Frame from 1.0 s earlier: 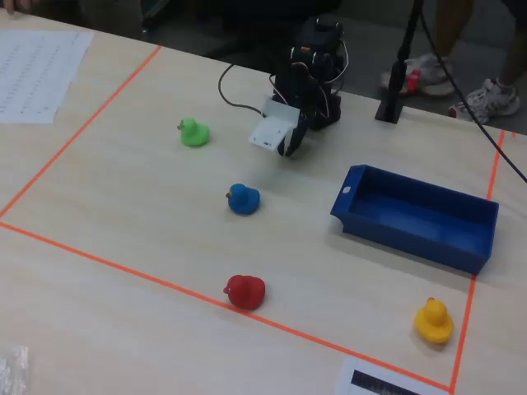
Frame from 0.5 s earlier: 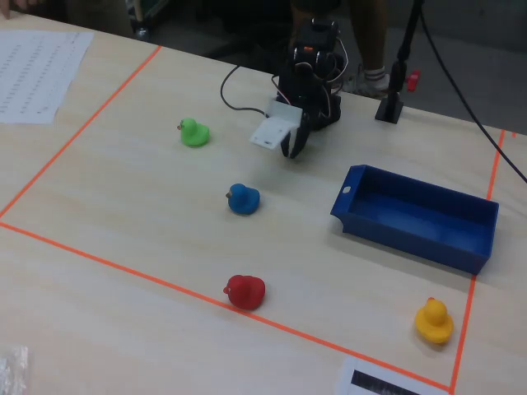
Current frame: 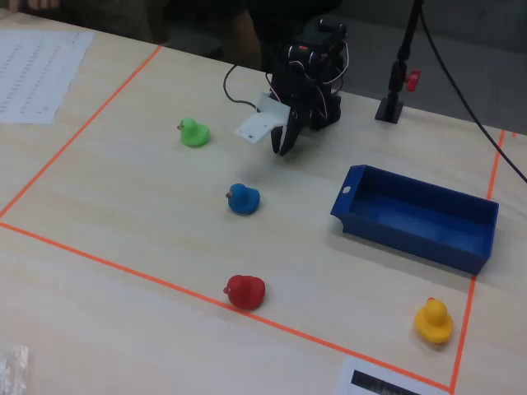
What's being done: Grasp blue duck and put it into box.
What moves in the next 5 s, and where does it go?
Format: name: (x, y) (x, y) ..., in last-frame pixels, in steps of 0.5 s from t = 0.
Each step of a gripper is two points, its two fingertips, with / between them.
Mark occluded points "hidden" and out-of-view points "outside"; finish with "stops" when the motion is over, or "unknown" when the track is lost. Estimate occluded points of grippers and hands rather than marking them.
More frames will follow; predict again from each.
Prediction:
blue rubber duck: (243, 199) (243, 199) (243, 199) (243, 199) (243, 199) (291, 188) (339, 177) (387, 166) (386, 186) (374, 206) (374, 206)
gripper: (278, 154)/(279, 155) (261, 127)/(276, 137) (221, 132)/(243, 154) (224, 177)/(243, 201) (235, 189)/(255, 212) (231, 200)/(237, 207) (292, 163)/(294, 166) (379, 169)/(383, 171) (385, 171)/(421, 187) (328, 159)/(329, 159) (257, 150)/(257, 150)

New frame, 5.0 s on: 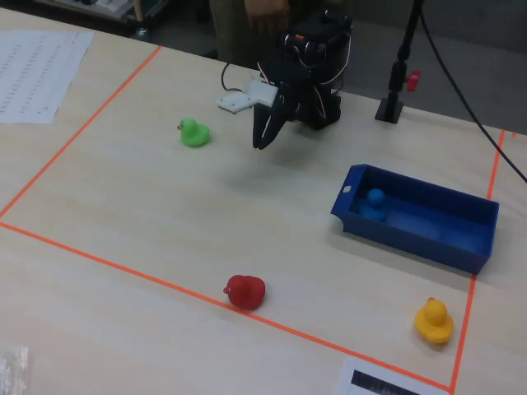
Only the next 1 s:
gripper: (257, 150)/(257, 150) (274, 152)/(274, 152) (272, 152)/(273, 152)

